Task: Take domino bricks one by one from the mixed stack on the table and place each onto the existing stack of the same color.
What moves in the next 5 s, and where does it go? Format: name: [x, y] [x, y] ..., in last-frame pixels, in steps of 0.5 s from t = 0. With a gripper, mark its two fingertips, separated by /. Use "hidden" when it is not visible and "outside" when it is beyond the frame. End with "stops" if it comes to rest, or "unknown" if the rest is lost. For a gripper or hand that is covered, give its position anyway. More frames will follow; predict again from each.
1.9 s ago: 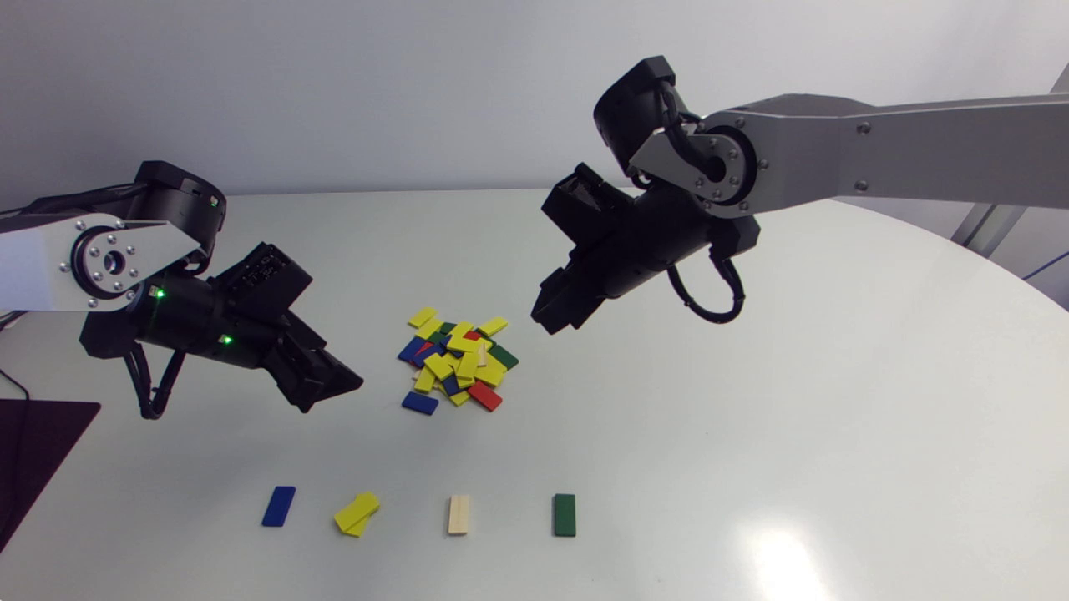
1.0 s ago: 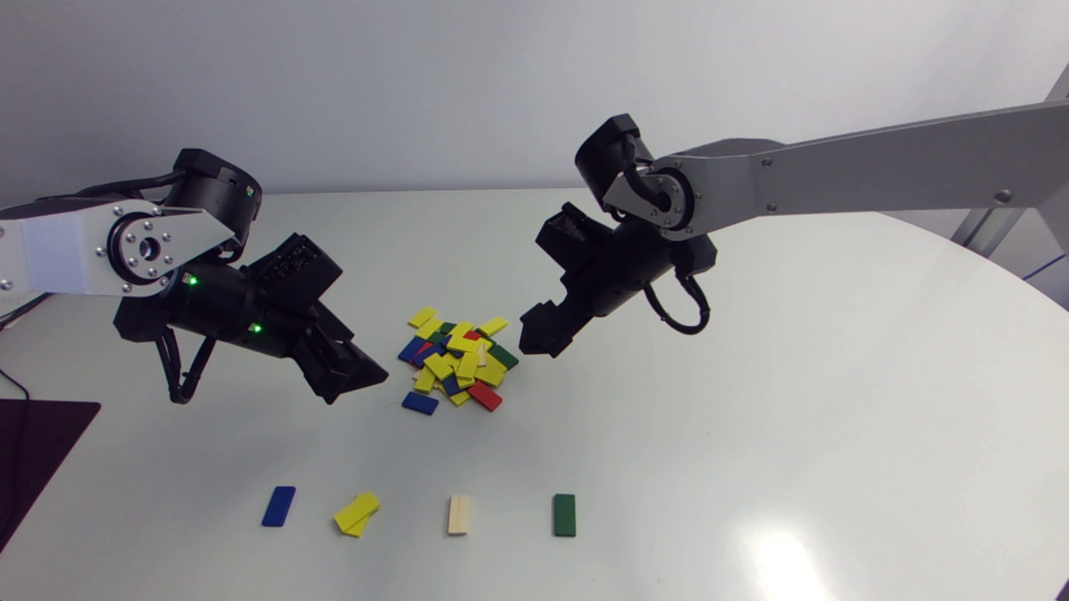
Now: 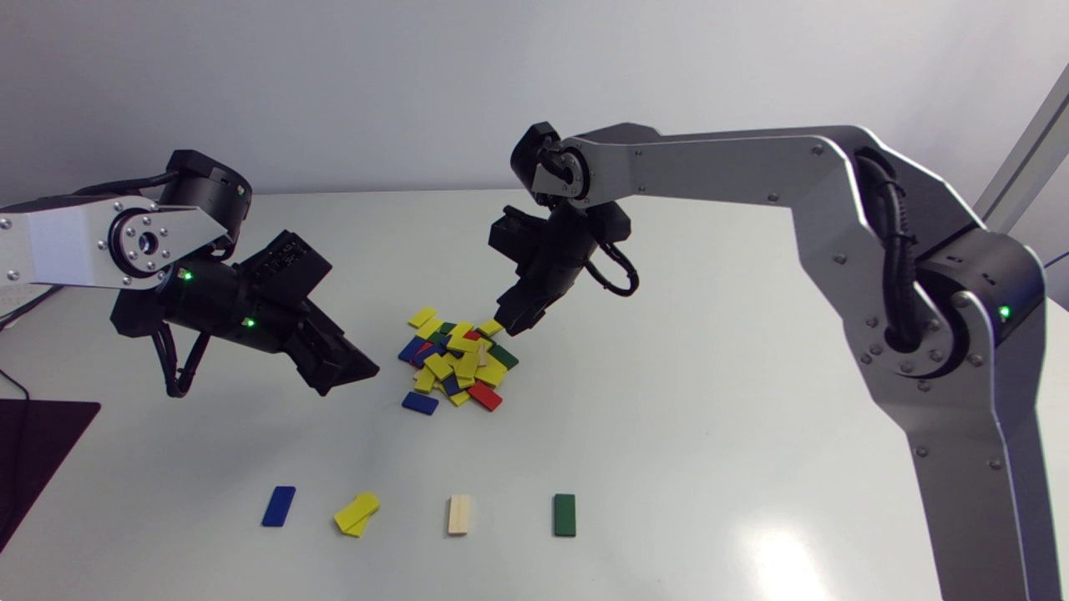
robot's left gripper: [342, 341]/[378, 382] [331, 344]/[366, 384] [326, 343]/[361, 383] [327, 344]/[362, 384] [325, 343]/[359, 383] [323, 342]/[356, 381] [315, 340]/[348, 379] stops
robot's right gripper: [510, 339]/[524, 324] [496, 361]/[508, 349] [495, 363]/[506, 351] [500, 361]/[512, 350] [507, 368]/[518, 356] [508, 367]/[520, 354] [498, 371]/[509, 358] [510, 372]/[521, 358] [512, 374]/[523, 359] [504, 361]/[515, 345] [500, 369]/[512, 352]

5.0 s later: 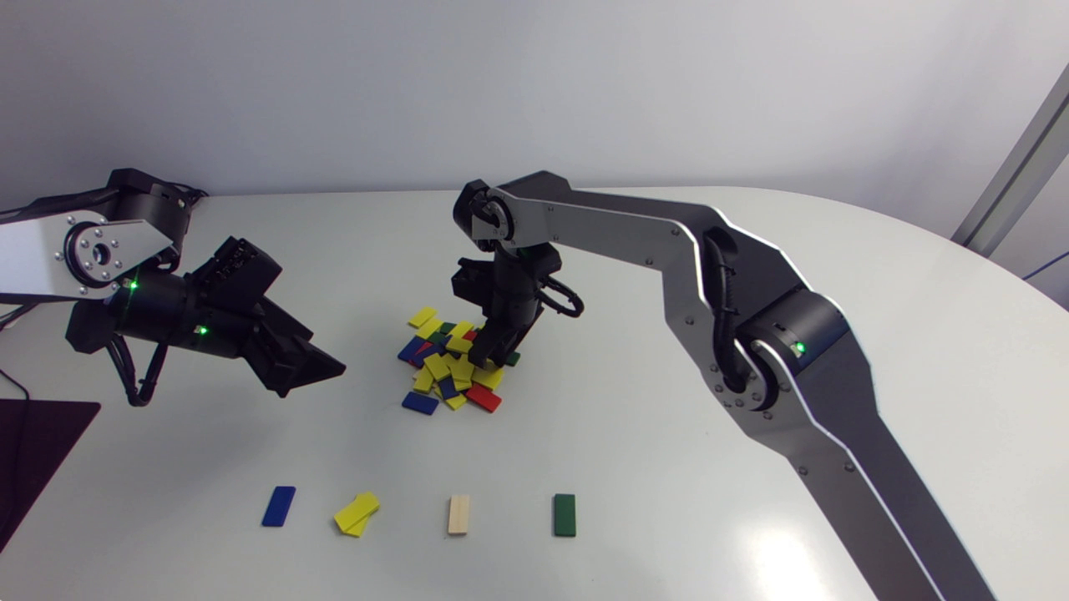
green domino brick: [504, 354] [505, 353] [521, 361] [557, 382] [594, 403] [601, 410] [600, 414] [598, 418] [592, 420] [585, 423] [581, 424]
robot's left gripper: [312, 342]/[345, 380] [312, 342]/[345, 380] [314, 342]/[346, 381] [346, 368]/[376, 413] [360, 374]/[395, 421] stops
robot's right gripper: [500, 369]/[512, 352] [502, 366]/[508, 358] [514, 346]/[521, 337] [559, 368]/[567, 358] [612, 410]/[622, 401] [598, 424]/[612, 413] [587, 430]/[615, 407] [616, 415]/[647, 389] [605, 431]/[635, 402] [611, 417]/[641, 387] [580, 423]/[601, 387]

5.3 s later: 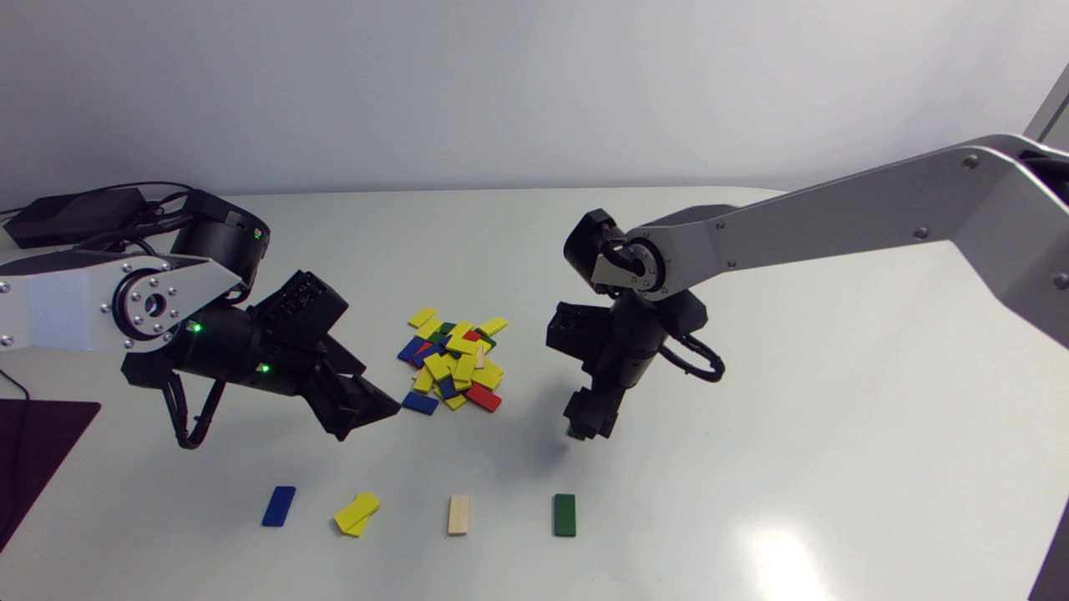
green domino brick: [580, 424] hidden hidden hidden hidden hidden hidden [568, 503] [566, 508] stops
robot's right gripper: [579, 441]/[598, 400] [578, 451]/[596, 409] [576, 450]/[592, 410] [570, 444]/[579, 417] [577, 446]/[585, 417] [575, 467]/[580, 433] [572, 519]/[575, 480] [565, 535]/[567, 496] stops

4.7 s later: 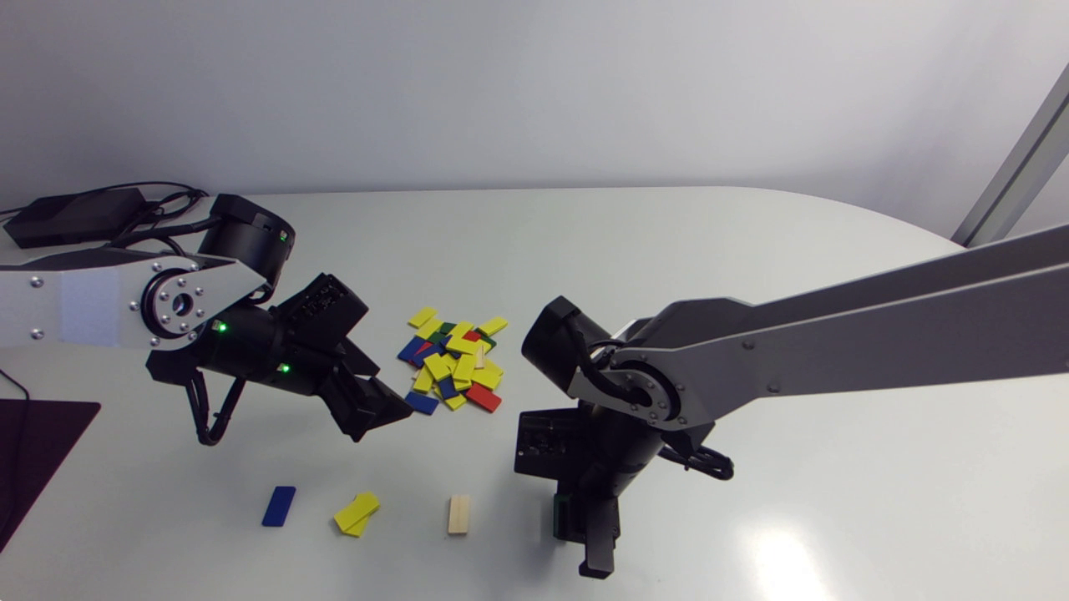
robot's right gripper: [564, 540]/[565, 502] [565, 539]/[566, 501] [564, 539]/[565, 499] [568, 541]/[569, 496] [572, 549]/[573, 493] [584, 524]/[588, 465] [591, 505]/[592, 489] [584, 509]/[584, 500] [579, 504]/[579, 496] [579, 513]/[579, 504] [588, 516]/[588, 508]

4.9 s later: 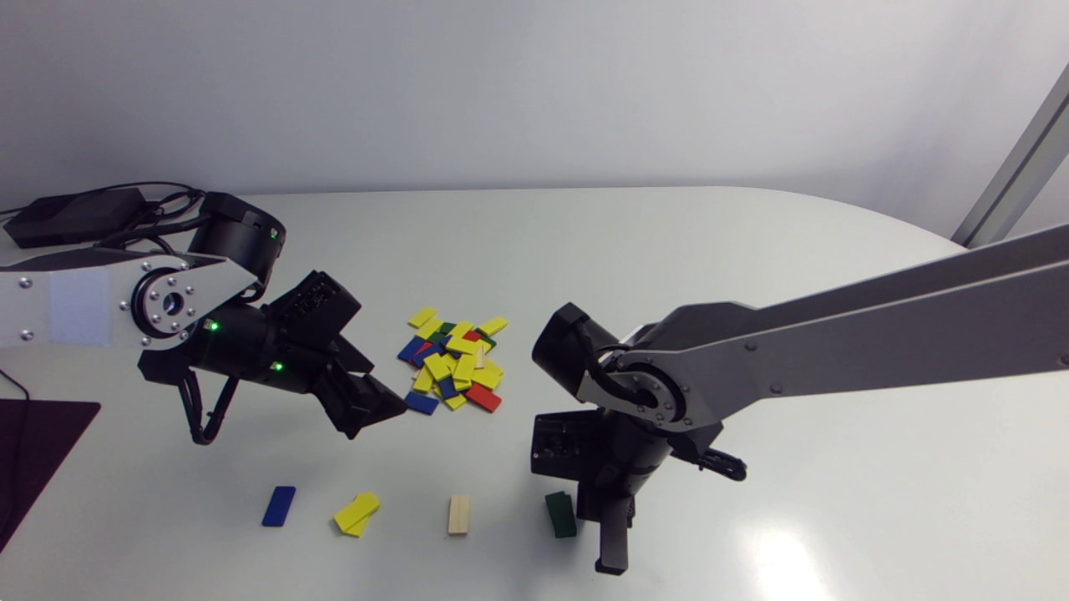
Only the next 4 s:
robot's right gripper: [588, 519]/[588, 511] [565, 489]/[565, 481] [536, 504]/[536, 496] [531, 505]/[531, 497] [536, 512]/[537, 504] [542, 513]/[543, 505] stops

